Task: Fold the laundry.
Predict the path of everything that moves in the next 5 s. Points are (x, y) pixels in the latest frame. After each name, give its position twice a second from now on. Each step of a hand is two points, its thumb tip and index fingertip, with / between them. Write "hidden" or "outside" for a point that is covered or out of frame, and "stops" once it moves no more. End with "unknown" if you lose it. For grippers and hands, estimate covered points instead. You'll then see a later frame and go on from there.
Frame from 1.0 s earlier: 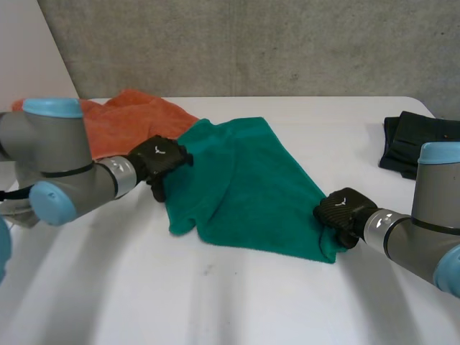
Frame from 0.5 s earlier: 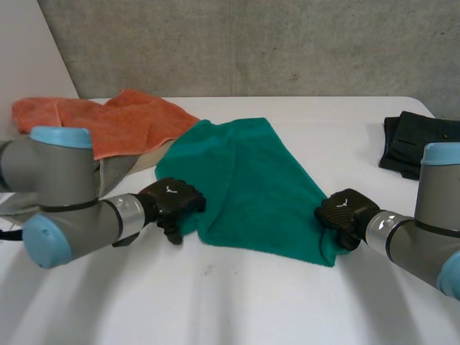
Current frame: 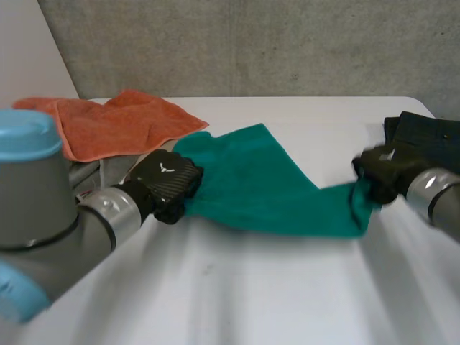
teal green towel: (259, 188) (260, 188) (261, 189) (262, 190) (262, 183) (251, 146) (252, 64) (240, 181) (238, 182) (239, 184) (243, 190)
left black robot hand: (179, 214)/(194, 194) (176, 214)/(194, 189) (172, 213)/(193, 184) (169, 213)/(193, 180) (170, 196)/(180, 181) (125, 153)/(132, 135) outside (145, 223)/(155, 196) (121, 237)/(134, 205) (119, 226)/(134, 204) (116, 238)/(135, 206)
right black robot hand: (373, 199)/(362, 182) (352, 214)/(340, 192) (331, 230)/(319, 202) (310, 245)/(298, 212) (318, 211)/(307, 194) (415, 147)/(401, 131) outside (363, 207)/(350, 189) (369, 208)/(358, 191) (372, 212)/(360, 195) (384, 220)/(372, 205)

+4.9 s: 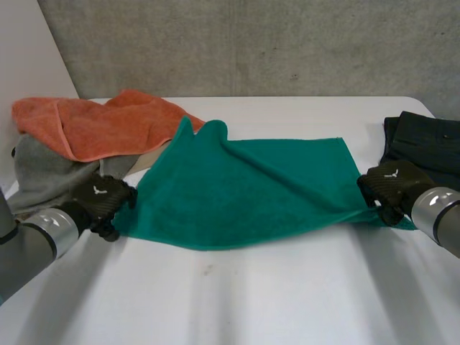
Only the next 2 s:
teal green towel: (242, 190) (245, 188) (247, 187) (247, 182) (267, 148)
left black robot hand: (114, 238)/(133, 206) (126, 240)/(141, 208) (132, 216)/(142, 201) (110, 207)/(124, 190) (103, 93)/(110, 79)
right black robot hand: (385, 221)/(372, 206) (383, 216)/(372, 203) (381, 218)/(369, 204) (403, 204)/(389, 191) (415, 115)/(405, 102)

